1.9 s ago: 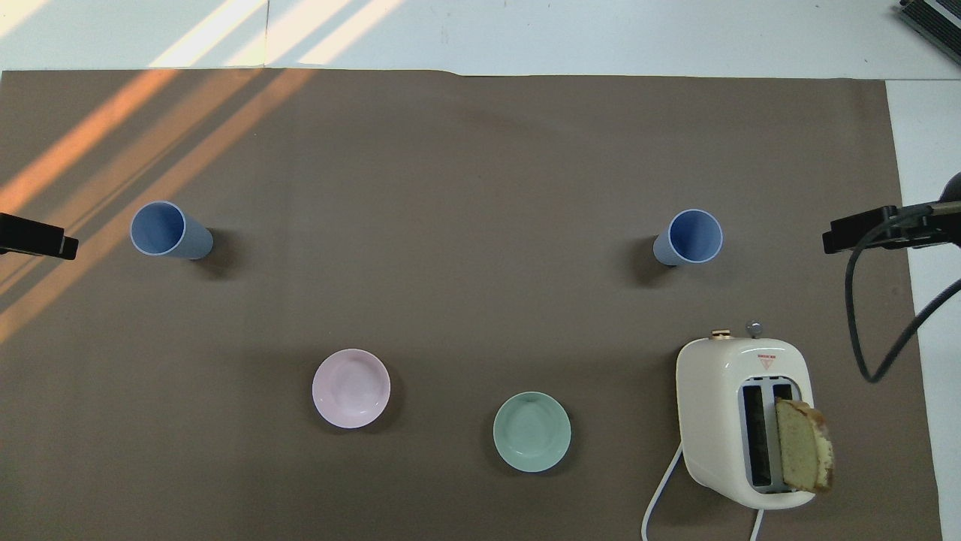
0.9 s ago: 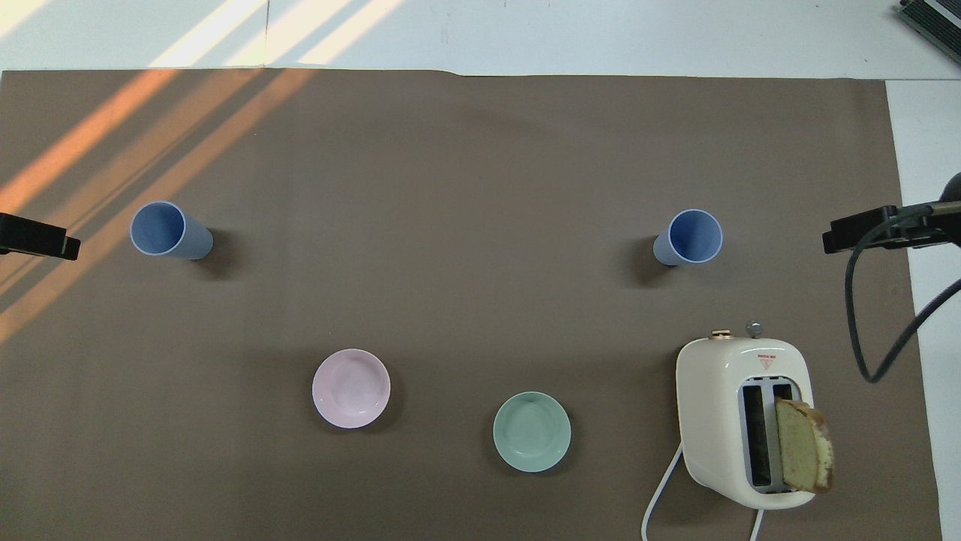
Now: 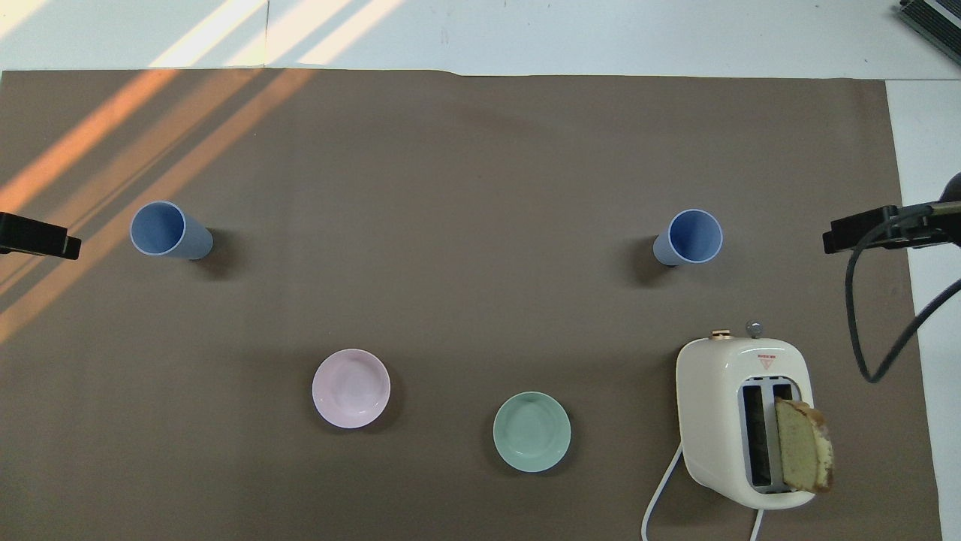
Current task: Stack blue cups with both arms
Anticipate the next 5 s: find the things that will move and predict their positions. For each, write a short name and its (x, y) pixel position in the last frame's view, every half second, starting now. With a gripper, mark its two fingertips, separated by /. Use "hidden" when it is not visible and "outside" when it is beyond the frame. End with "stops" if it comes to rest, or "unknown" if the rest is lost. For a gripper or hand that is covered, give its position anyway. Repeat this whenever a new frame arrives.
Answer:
blue cup: (170, 231) (170, 231) (170, 231) (170, 231) (170, 231) (170, 231) (170, 231) (170, 231) (170, 229) (235, 227) (374, 256)
robot's left gripper: (68, 246)/outside (68, 244)/outside (67, 241)/outside (67, 236)/outside (92, 215)/(17, 205) (120, 216)/(54, 207) (144, 216)/(85, 209) (157, 226)/(109, 220) (145, 228)/(141, 228) (204, 217)/(200, 216) (364, 257)/(360, 256)

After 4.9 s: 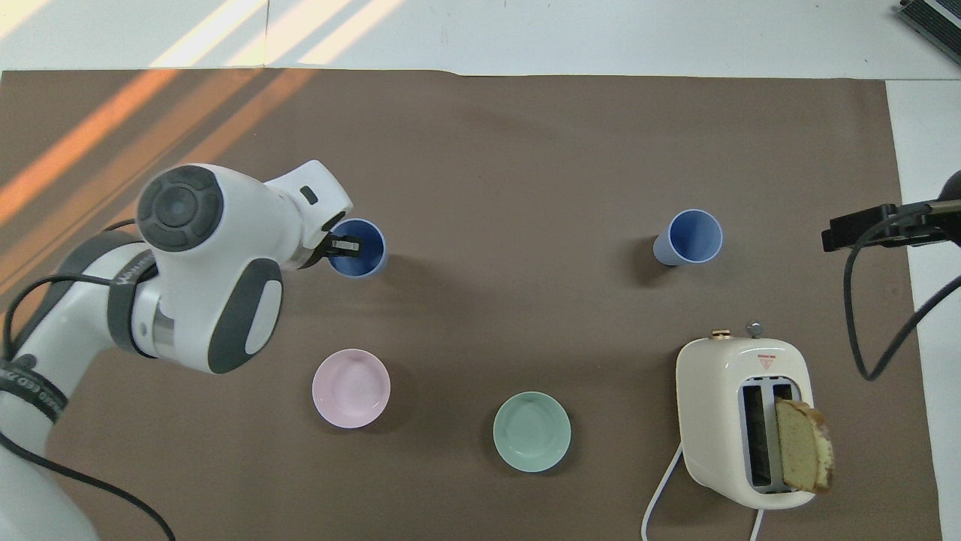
blue cup: (356, 248) (431, 283) stops
blue cup: (689, 237) (689, 237) (689, 237) (689, 237) (689, 233) (684, 231) (690, 221) (695, 208) (603, 212) (464, 243) (424, 254)
robot's left gripper: (336, 245)/(333, 245) (410, 278)/(403, 278) (406, 259)/(351, 260) (216, 232)/(146, 225) (80, 224)/outside (84, 221)/(2, 214) (81, 242)/outside stops
robot's right gripper: (912, 236)/(830, 241) (902, 234)/(821, 239) (829, 235)/(761, 240) (768, 228)/(711, 231) (733, 230)/(699, 232) (711, 230)/(708, 231) (707, 220)/(704, 220) (728, 208)/(724, 208) (649, 208)/(646, 208) (494, 251)/(489, 251) (447, 261)/(443, 261)

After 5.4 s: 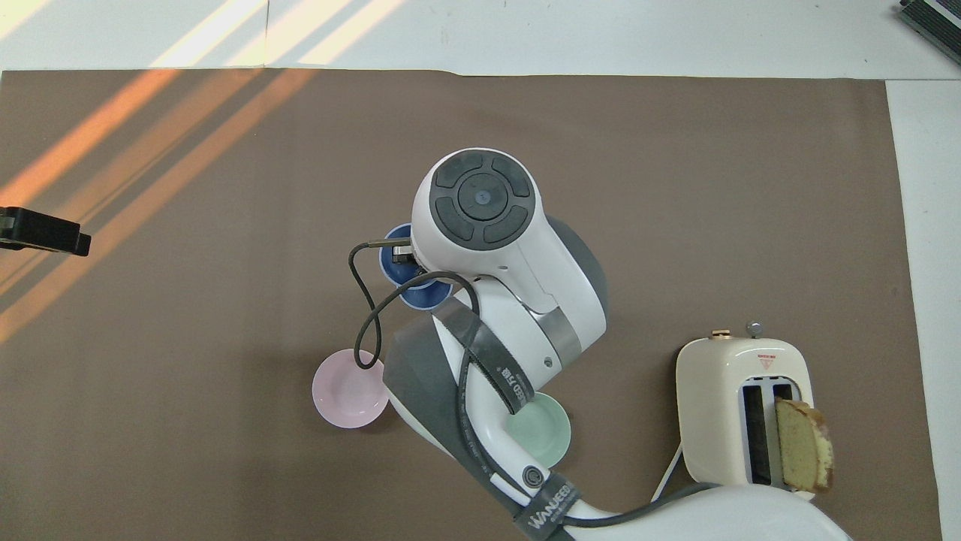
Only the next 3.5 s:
blue cup: (413, 257) (412, 267) (418, 276) stops
robot's right gripper: (446, 260)/(442, 260) (443, 271)/(440, 271) (446, 273)/(442, 273) (486, 256)/(435, 255) (661, 207)/(586, 208) (823, 184)/(735, 185) (906, 192)/(817, 189) (900, 208)/(813, 207)

